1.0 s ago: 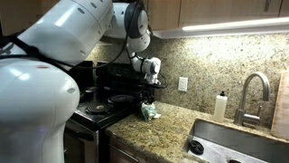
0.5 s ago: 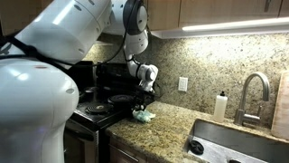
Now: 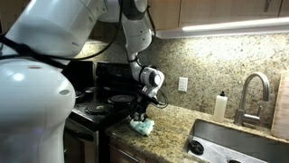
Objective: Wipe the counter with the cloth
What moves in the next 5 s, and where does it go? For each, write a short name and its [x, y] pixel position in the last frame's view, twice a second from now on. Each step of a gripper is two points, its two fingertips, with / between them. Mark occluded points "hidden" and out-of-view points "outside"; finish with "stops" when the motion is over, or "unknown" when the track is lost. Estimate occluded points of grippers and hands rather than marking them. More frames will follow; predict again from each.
green and white cloth: [142, 126] [153, 135] [169, 145] [172, 150] [153, 144] [139, 135] [139, 134] [149, 139] [159, 144] [161, 144] [162, 144]
gripper: [130, 125]/[129, 124] [141, 134]/[140, 133] [160, 144]/[159, 143] [158, 148]/[156, 147] [137, 139]/[135, 137] [122, 129]/[120, 128] [127, 123]/[126, 122] [140, 131]/[139, 130] [156, 140]/[154, 138] [169, 142]/[168, 140] [163, 126]/[159, 123]

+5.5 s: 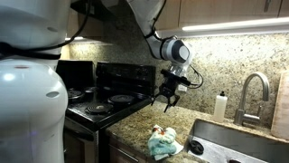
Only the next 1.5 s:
gripper: [164, 112]/[152, 106] [172, 101]/[155, 97] [171, 97]/[153, 94] [167, 89]/[148, 87]

